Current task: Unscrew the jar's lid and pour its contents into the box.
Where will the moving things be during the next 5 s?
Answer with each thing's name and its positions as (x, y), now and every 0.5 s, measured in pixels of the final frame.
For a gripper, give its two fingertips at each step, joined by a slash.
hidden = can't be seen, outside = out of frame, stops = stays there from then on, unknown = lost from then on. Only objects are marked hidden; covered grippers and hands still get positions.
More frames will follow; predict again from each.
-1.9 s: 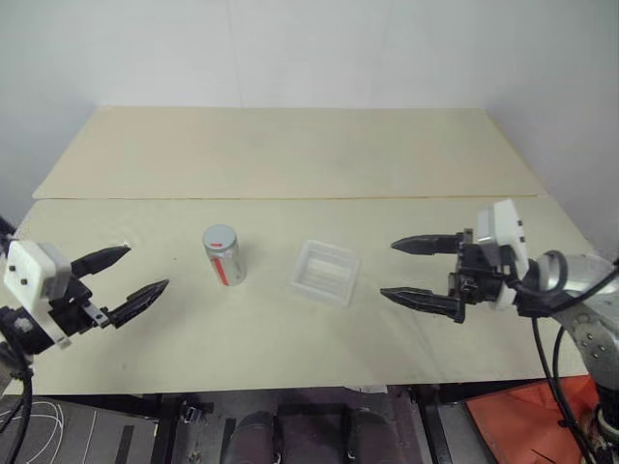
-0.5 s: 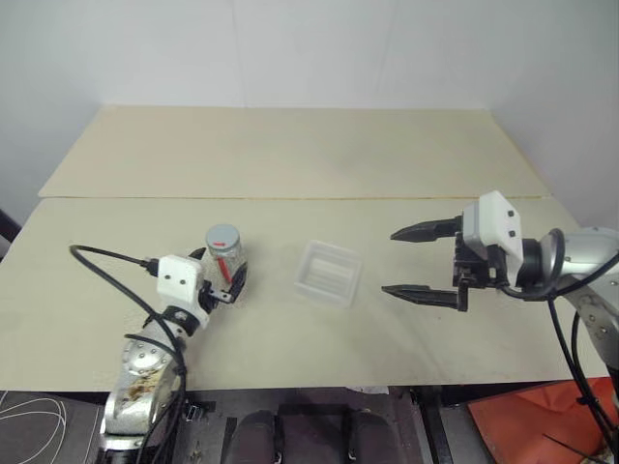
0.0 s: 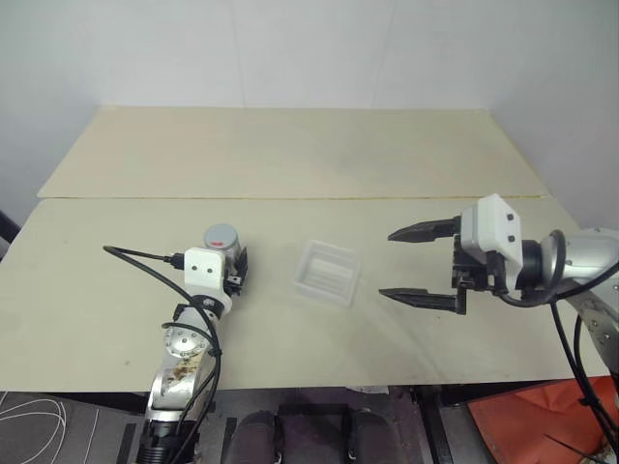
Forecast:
silver jar with red stripe: (226, 259) (245, 238) (281, 238) (283, 239) (284, 248) (288, 270) (276, 251) (281, 242) (269, 238) (276, 238) (280, 238)
grey lid with red mark: (221, 238) (239, 213) (278, 210) (280, 211) (282, 220) (288, 243) (271, 222) (279, 214) (265, 210) (273, 210) (277, 209)
left gripper: (215, 244)/(246, 246) (242, 219)/(267, 234) (293, 221)/(307, 246) (294, 223)/(308, 249) (297, 231)/(308, 259) (303, 251)/(309, 286) (289, 232)/(297, 261) (294, 227)/(305, 255) (281, 222)/(292, 249) (288, 224)/(299, 251) (292, 224)/(303, 252)
right gripper: (387, 238)/(378, 291) (353, 202)/(338, 250) (294, 179)/(277, 223) (280, 189)/(265, 230) (270, 205)/(266, 242) (263, 230)/(285, 273) (311, 196)/(309, 252) (262, 184)/(242, 228) (291, 185)/(274, 228) (287, 183)/(270, 232) (276, 182)/(254, 229)

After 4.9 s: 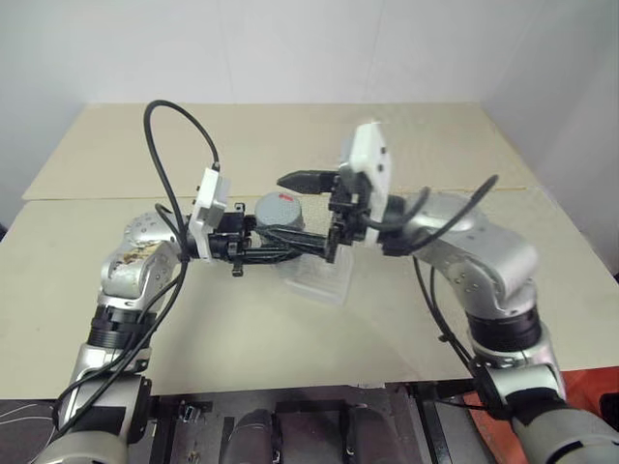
silver jar with red stripe: (280, 239) (280, 237) (277, 237) (275, 237) (280, 237) (280, 237) (279, 237) (281, 243) (268, 238) (261, 231) (280, 199)
grey lid with red mark: (278, 210) (277, 208) (273, 208) (271, 209) (277, 209) (277, 209) (275, 209) (287, 152) (364, 227) (391, 265) (392, 270)
left gripper: (292, 224)/(303, 252) (292, 222)/(303, 250) (289, 222)/(300, 250) (287, 222)/(299, 250) (292, 222)/(304, 249) (292, 222)/(304, 250) (291, 222)/(302, 249) (294, 230)/(304, 258) (280, 225)/(293, 252) (271, 219)/(285, 244) (291, 192)/(303, 196)
right gripper: (276, 182)/(253, 229) (278, 182)/(255, 228) (305, 174)/(282, 216) (331, 170)/(308, 209) (302, 180)/(283, 232) (276, 187)/(254, 233) (270, 192)/(254, 228) (281, 138)/(262, 168) (356, 217)/(344, 235) (396, 248)/(376, 268) (385, 240)/(365, 272)

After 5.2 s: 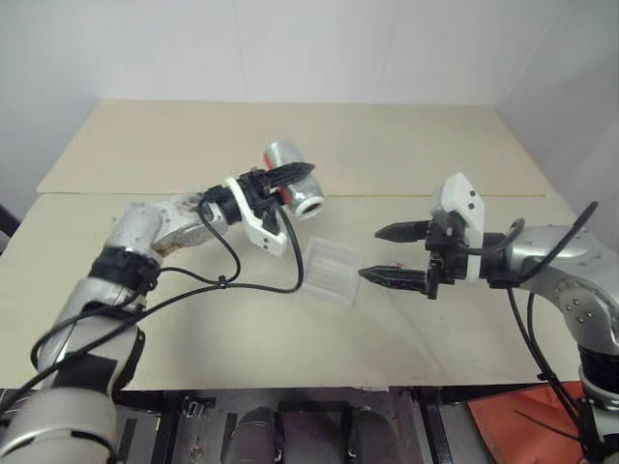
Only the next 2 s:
silver jar with red stripe: (293, 180) (314, 205) (297, 193) (253, 206) (257, 233)
left gripper: (306, 176)/(315, 166) (326, 206)/(336, 202) (304, 190)/(317, 185) (243, 197)/(271, 204) (247, 227)/(278, 241)
right gripper: (373, 234)/(358, 272) (363, 234)/(347, 271) (365, 235)/(348, 271) (366, 230)/(348, 265) (360, 230)/(341, 266)

